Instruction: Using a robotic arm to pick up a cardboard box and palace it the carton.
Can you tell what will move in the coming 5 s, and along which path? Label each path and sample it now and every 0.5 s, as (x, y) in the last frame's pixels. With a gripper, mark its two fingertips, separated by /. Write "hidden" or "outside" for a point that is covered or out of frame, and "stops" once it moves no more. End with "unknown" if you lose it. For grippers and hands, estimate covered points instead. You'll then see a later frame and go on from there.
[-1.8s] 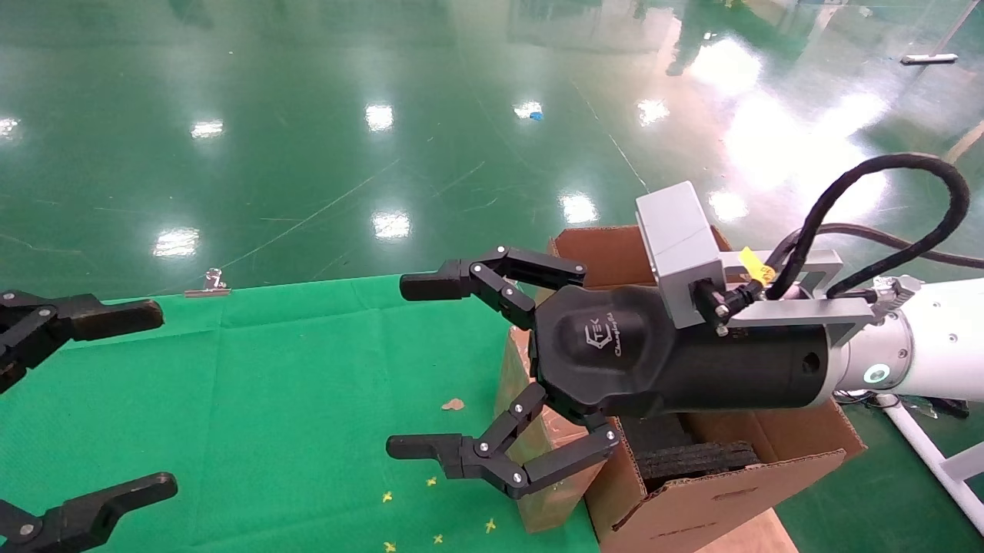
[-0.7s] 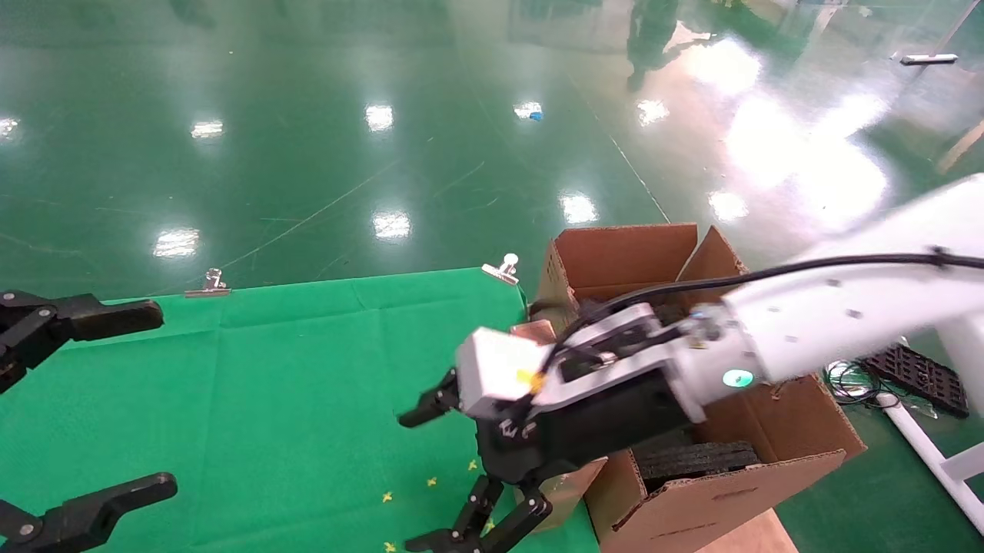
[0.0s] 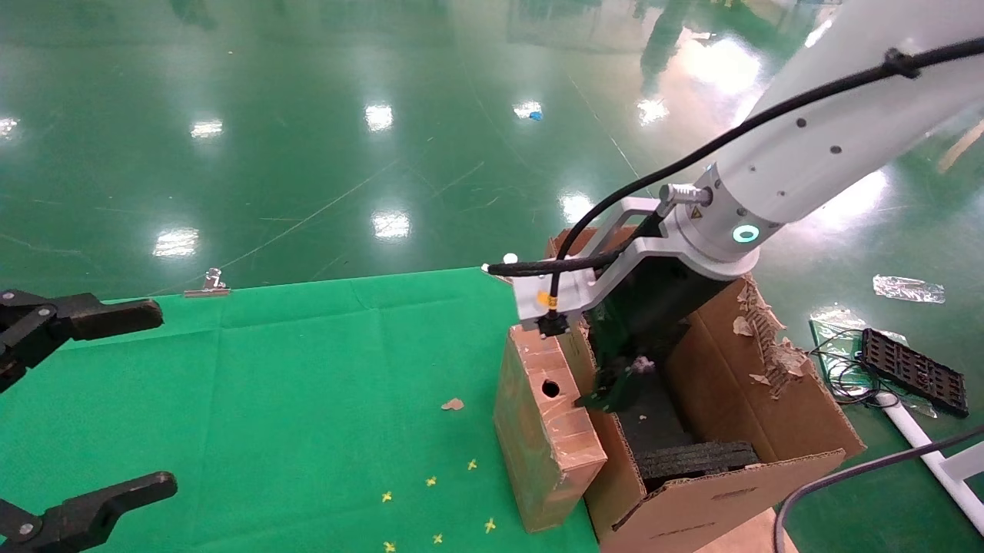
small brown cardboard box: (547, 427) (547, 427) (546, 428) (547, 428) (547, 427) (549, 426) (545, 369) (537, 274) (579, 238) (697, 292) (751, 337)
robot's left gripper: outside/(35, 389) outside/(35, 389) outside/(35, 389) outside/(35, 389) outside/(35, 389) outside/(35, 389) outside/(38, 390) (62, 533)/(56, 401) (82, 488)/(78, 428) (86, 464)/(84, 447) (85, 473)/(83, 440)
robot's right gripper: (556, 429)/(538, 358) (579, 439)/(557, 369) (575, 443)/(555, 372) (572, 437)/(582, 372) (539, 430)/(577, 391) (536, 428)/(574, 390) (546, 435)/(577, 401) (545, 387)/(561, 369) (620, 210)/(631, 203) (730, 278)/(741, 275) (763, 338)/(775, 335)

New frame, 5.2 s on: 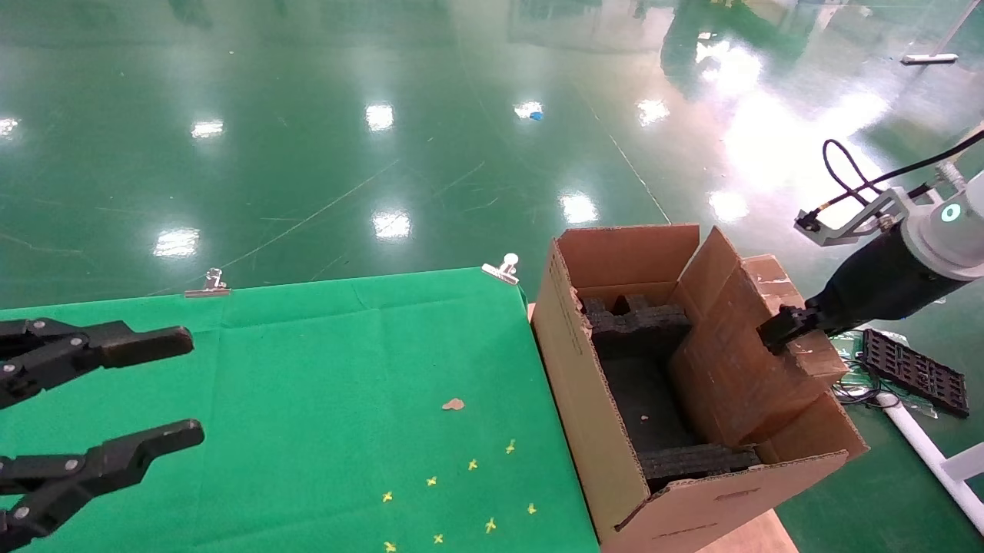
small brown cardboard box: (755, 353) (741, 369) (726, 377) (719, 379) (695, 393) (683, 400) stops
robot's left gripper: (83, 484)/(79, 431) (64, 529)/(58, 403) outside/(38, 390) stops
robot's right gripper: (767, 351)/(779, 349) (749, 374)/(759, 373) (726, 392)/(735, 390) (720, 387)/(729, 385) (716, 383)/(737, 379) (703, 303)/(742, 294) (707, 215)/(755, 201) (586, 263)/(622, 244) (481, 311)/(509, 278) (421, 352)/(441, 292) (408, 428)/(415, 315)

